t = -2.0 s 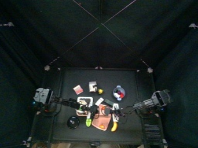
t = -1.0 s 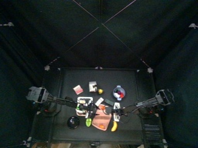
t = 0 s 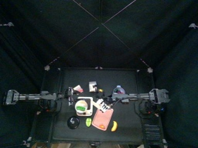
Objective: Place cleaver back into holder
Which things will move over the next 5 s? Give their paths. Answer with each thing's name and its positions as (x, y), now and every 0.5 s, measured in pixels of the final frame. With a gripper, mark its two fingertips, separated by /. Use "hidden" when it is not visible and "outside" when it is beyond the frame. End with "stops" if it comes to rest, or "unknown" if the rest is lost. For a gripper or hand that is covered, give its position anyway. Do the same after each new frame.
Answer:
toy cleaver: (96, 105) (93, 97) (92, 93) (91, 90) stops
robot's left gripper: (83, 93)/(83, 100) (78, 93)/(78, 100) stops
robot's right gripper: (102, 109)/(103, 107) (97, 100)/(99, 99) (95, 93)/(97, 92) (93, 91)/(95, 91) stops

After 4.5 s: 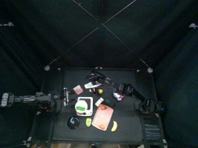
toy cleaver: (92, 89) (92, 89) (92, 88) (92, 87) (92, 86) (92, 85) (92, 84) (92, 84) (93, 83) (92, 83) hidden
white knife holder: (93, 87) (93, 87) (93, 87) (94, 85) (94, 84) (94, 83) stops
robot's right gripper: (93, 93)/(95, 93) (93, 92)/(95, 91) (93, 92)/(95, 91) (94, 90)/(96, 90) (93, 89)/(95, 89) (92, 89)/(96, 88) (91, 85)/(95, 85) (90, 84)/(94, 84) (89, 83)/(95, 82) (91, 83)/(97, 82) (91, 86)/(97, 84)

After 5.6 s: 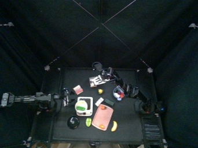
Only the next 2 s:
robot's right gripper: (96, 85)/(102, 82) (108, 83)/(115, 80) (120, 84)/(127, 82) (116, 90)/(122, 87) (113, 97)/(118, 93)

